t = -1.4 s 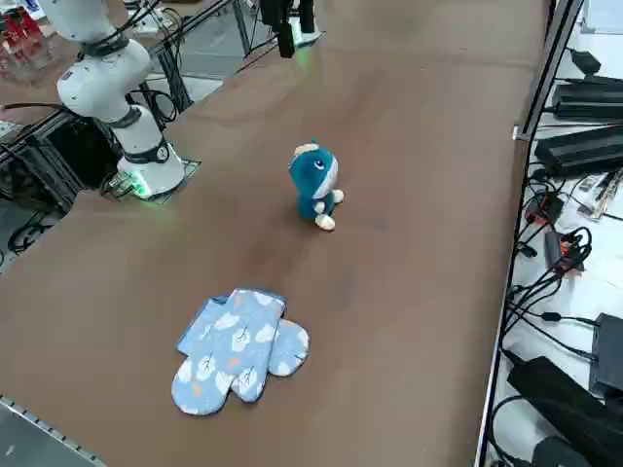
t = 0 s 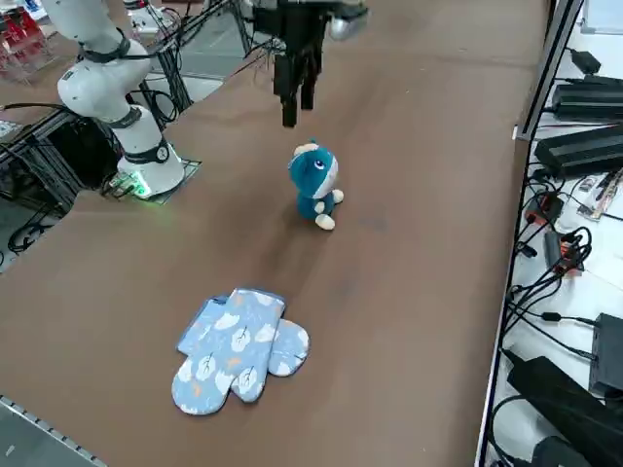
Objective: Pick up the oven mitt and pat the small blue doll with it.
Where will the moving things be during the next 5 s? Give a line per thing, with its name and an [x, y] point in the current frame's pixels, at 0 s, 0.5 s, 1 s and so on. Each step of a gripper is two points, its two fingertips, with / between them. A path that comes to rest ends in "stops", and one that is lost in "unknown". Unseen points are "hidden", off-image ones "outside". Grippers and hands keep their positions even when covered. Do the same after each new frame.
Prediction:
gripper: [288, 127]/[306, 111] [279, 189]/[297, 172] [265, 250]/[281, 230] [260, 284]/[275, 265] [253, 300]/[269, 287] [252, 306]/[268, 294] [251, 308]/[266, 297] [245, 314]/[260, 303] [243, 318]/[253, 310] [249, 316]/[250, 315] [252, 313]/[253, 313]

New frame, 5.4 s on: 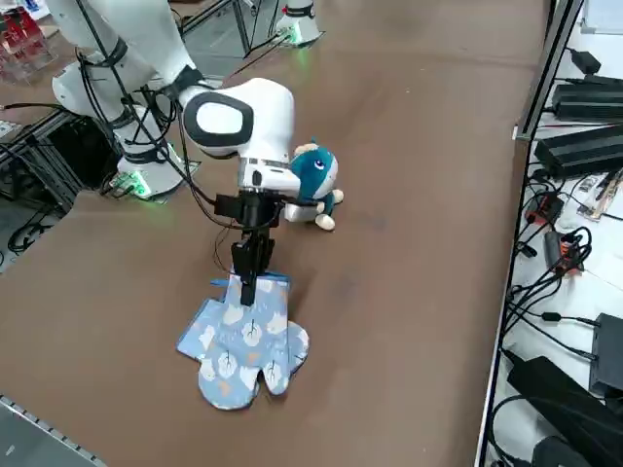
blue leaf-patterned oven mitt: [245, 340] [250, 299] [260, 257] [273, 216] [286, 174] [292, 167] [297, 171] [302, 174] [311, 175] [315, 180] [308, 194]
gripper: [248, 303]/[249, 303] [242, 280]/[243, 279] [250, 205]/[251, 204] [257, 150]/[258, 149] [278, 141]/[279, 140] [316, 139]/[317, 138] [314, 151]/[315, 150] [293, 154]/[294, 154] [305, 152]/[307, 151] [315, 156]/[317, 155] [300, 166]/[301, 166]

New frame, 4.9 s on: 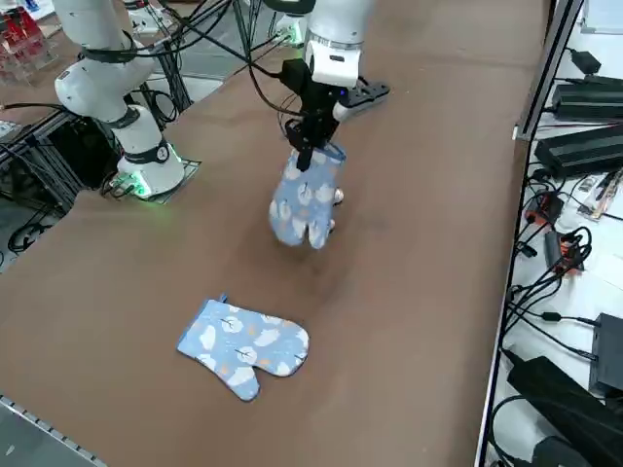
blue leaf-patterned oven mitt: [307, 195] [314, 190] [321, 186] [328, 182] [288, 225] [249, 268] [224, 302] [214, 327] [204, 352] [208, 355] [216, 350]
gripper: [304, 167]/[306, 167] [297, 158]/[299, 157] [312, 155]/[313, 154] [322, 161]/[323, 161] [297, 181]/[298, 180] [245, 228]/[246, 228] [208, 305]/[209, 304] [191, 339]/[192, 338] [205, 332]/[205, 330] [227, 316]/[227, 315] [235, 316]/[237, 311]

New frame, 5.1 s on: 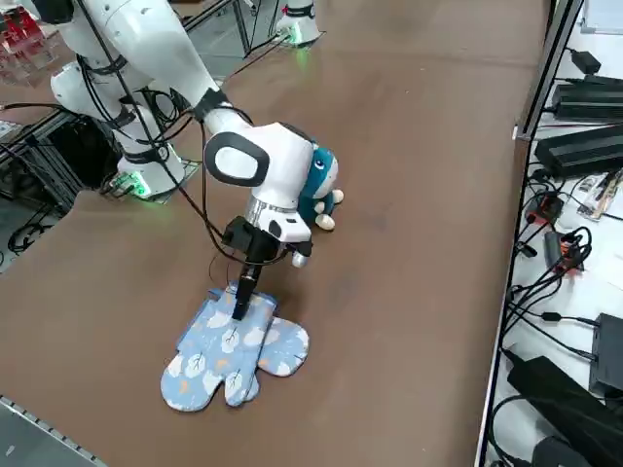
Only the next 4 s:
gripper: [237, 318]/[240, 309] [263, 303]/[268, 282] [292, 266]/[298, 247] [303, 215]/[315, 196] [307, 163]/[326, 141] [301, 120]/[324, 96] [299, 96]/[322, 72] [296, 58]/[319, 36] [288, 53]/[312, 30]

